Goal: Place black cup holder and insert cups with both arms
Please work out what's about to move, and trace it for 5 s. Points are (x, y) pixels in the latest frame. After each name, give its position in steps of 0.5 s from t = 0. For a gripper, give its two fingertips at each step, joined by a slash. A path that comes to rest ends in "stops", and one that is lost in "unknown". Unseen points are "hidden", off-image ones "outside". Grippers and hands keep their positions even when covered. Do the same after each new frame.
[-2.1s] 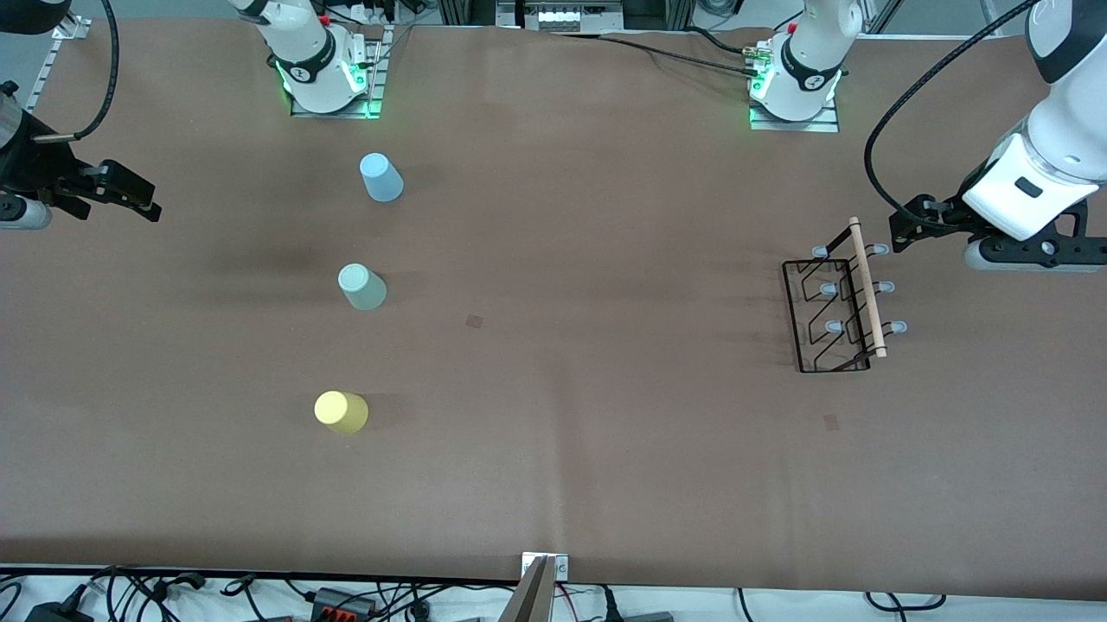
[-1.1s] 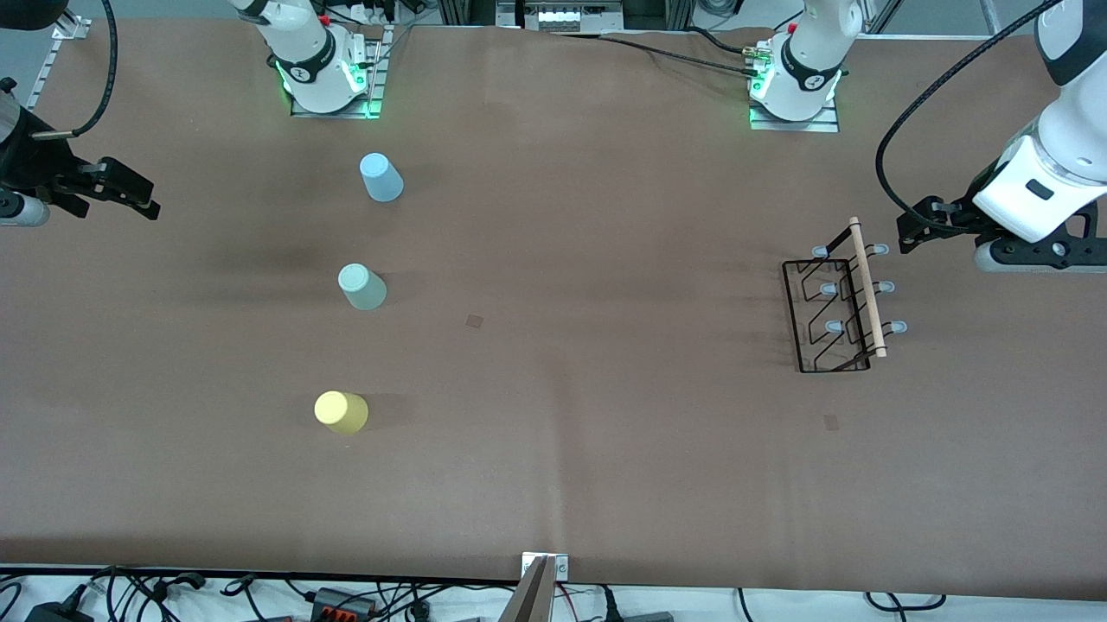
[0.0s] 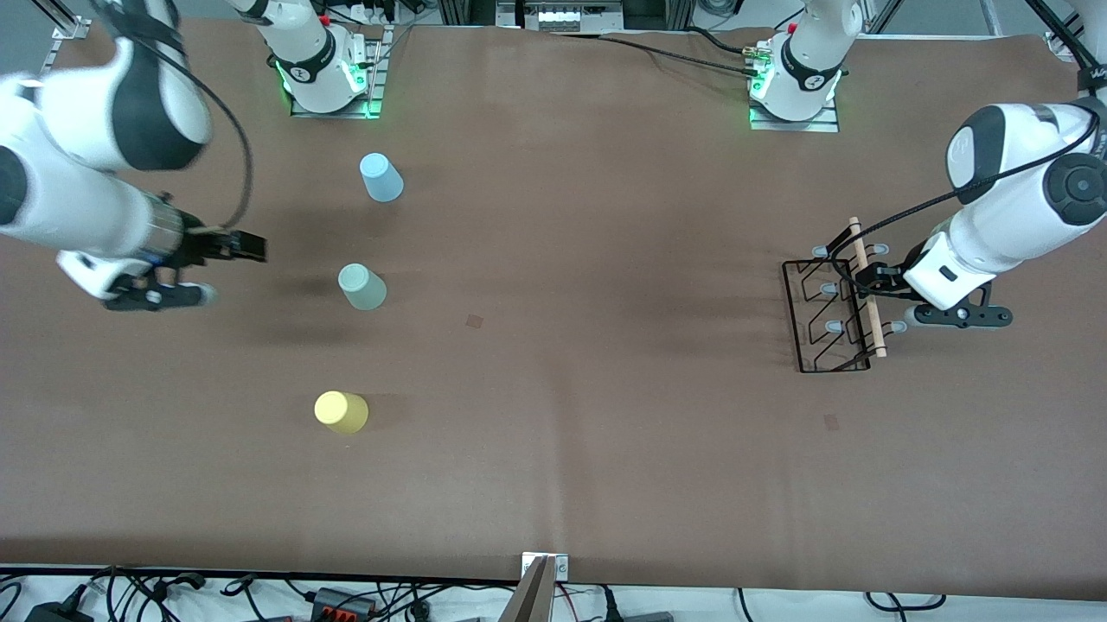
black wire cup holder with wooden handle: (841, 304) (841, 304) (839, 304) (785, 289) (730, 275) (673, 261) (583, 262) (545, 264) stops
pale green cup: (362, 287) (362, 287) (362, 287) (362, 287) (362, 287) (361, 287) (359, 287) (350, 290) (345, 286) (374, 266) (456, 221)
robot's left gripper: (861, 293)/(910, 295) (849, 293)/(889, 294) (856, 293)/(874, 293) (858, 292)/(867, 293) (804, 271)/(814, 273) (674, 243)/(684, 244) (575, 248)/(584, 249) (536, 242)/(545, 243) (527, 251)/(548, 254) (585, 265)/(639, 271) (711, 278)/(769, 284)
robot's right gripper: (206, 260)/(262, 257) (289, 281)/(341, 279) (321, 283)/(367, 284) (324, 281)/(369, 283) (327, 277)/(371, 280) (327, 277)/(371, 281) (334, 278)/(368, 281) (330, 283)/(361, 286) (307, 281)/(341, 284) (336, 261)/(372, 261) (427, 209)/(463, 206)

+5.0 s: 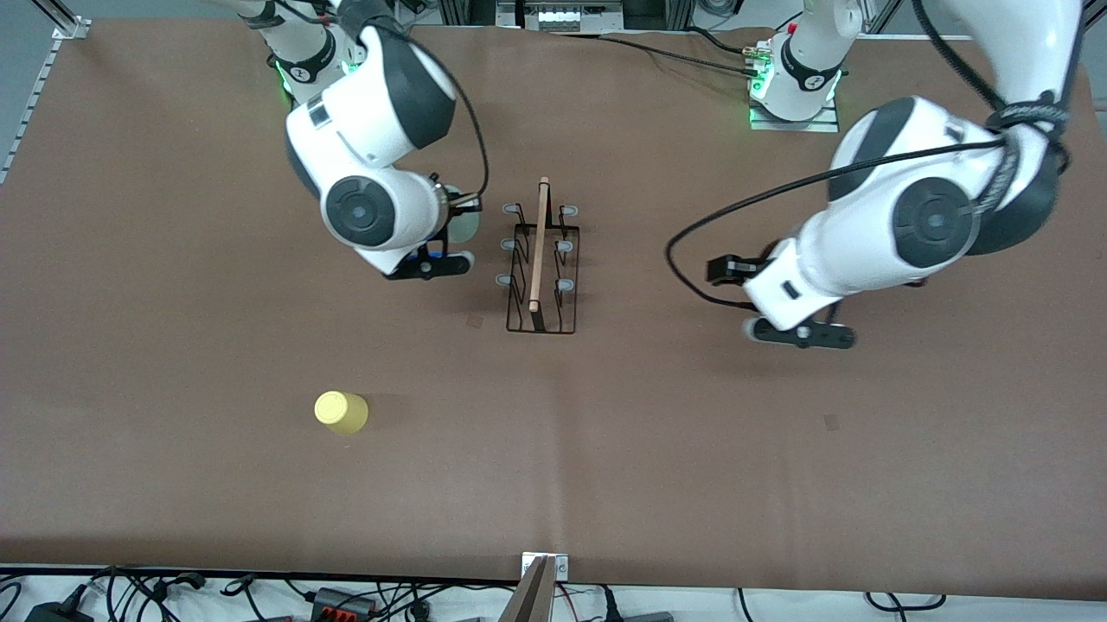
pale green cup: (458, 219) hidden hidden hidden hidden hidden hidden (514, 221) stops
robot's left gripper: (715, 278)/(773, 284) (880, 278)/(948, 278) (897, 262)/(964, 259) (912, 256)/(978, 252) stops
robot's right gripper: (428, 208)/(465, 205) (472, 177)/(507, 174) (480, 189)/(515, 187) (486, 191)/(520, 190) (487, 195)/(521, 194) (491, 205)/(524, 204) (464, 224)/(514, 230) (341, 336)/(389, 357) (294, 390)/(344, 401) (290, 404)/(340, 408) (298, 406)/(347, 410)

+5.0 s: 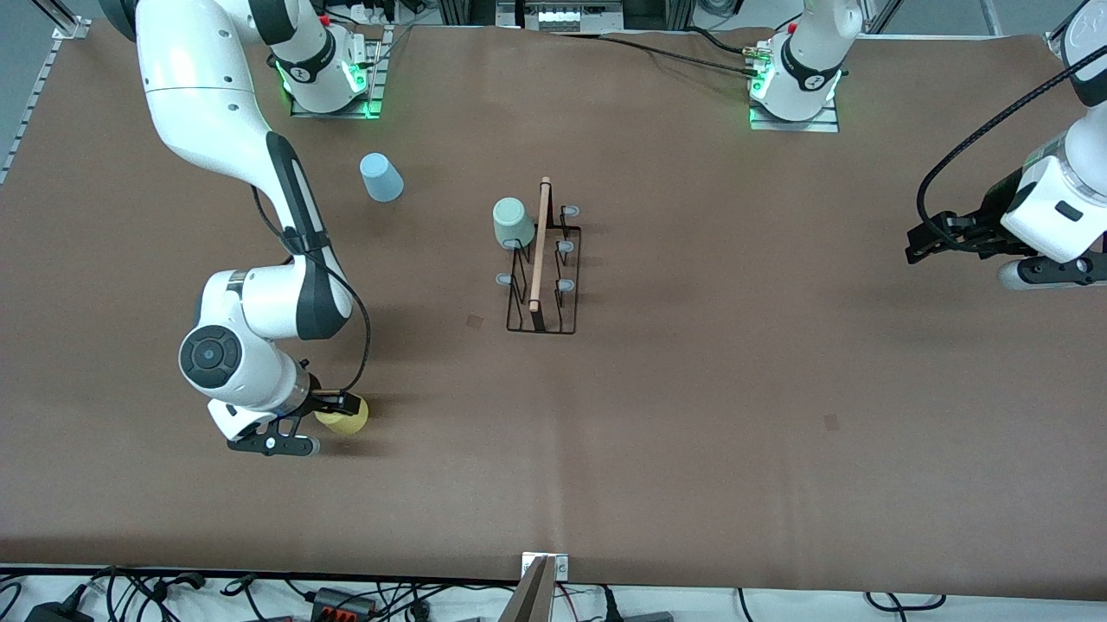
yellow cup: (341, 411) (341, 411) (341, 411) (345, 397) (411, 341) (468, 297) (490, 297) (504, 294) stops
robot's right gripper: (298, 406)/(347, 410) (303, 407)/(351, 413) (309, 410)/(354, 414) (318, 399)/(352, 399) (383, 341)/(421, 338) (442, 291)/(480, 291) (466, 289)/(502, 291) (482, 285)/(518, 287) (484, 293)/(519, 296) (470, 296)/(523, 300) (335, 305)/(397, 307)

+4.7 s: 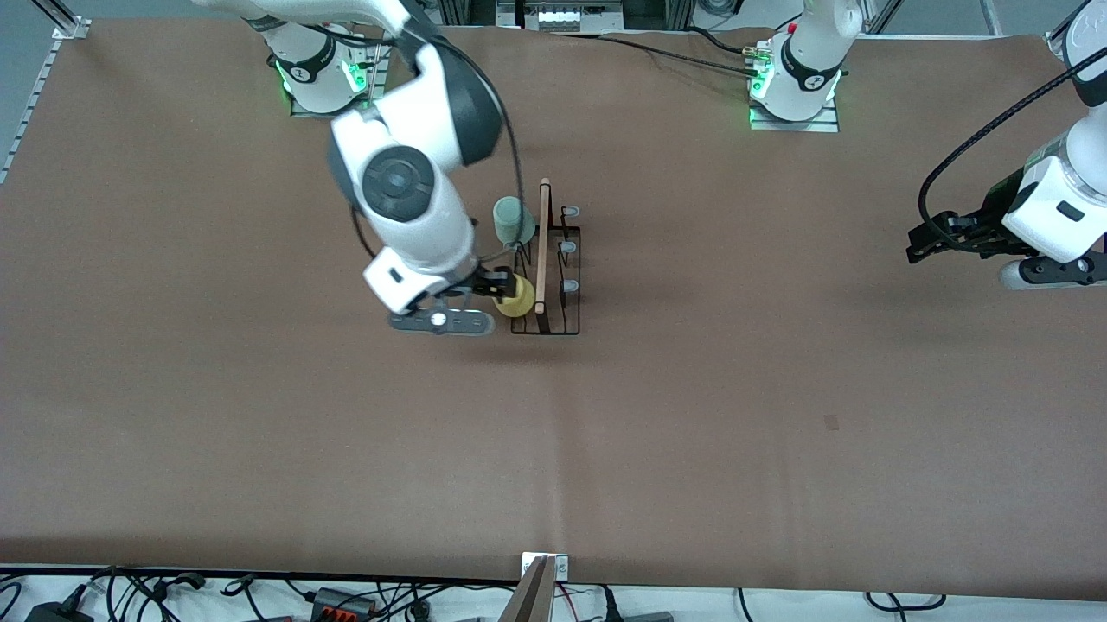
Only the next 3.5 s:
robot's right gripper: (441, 296)/(497, 299) (290, 310)/(352, 313) (136, 310)/(200, 320) (56, 299)/(122, 305) (57, 273)/(125, 278) (89, 228)/(153, 231) (80, 216)/(146, 218) (84, 215)/(150, 217)

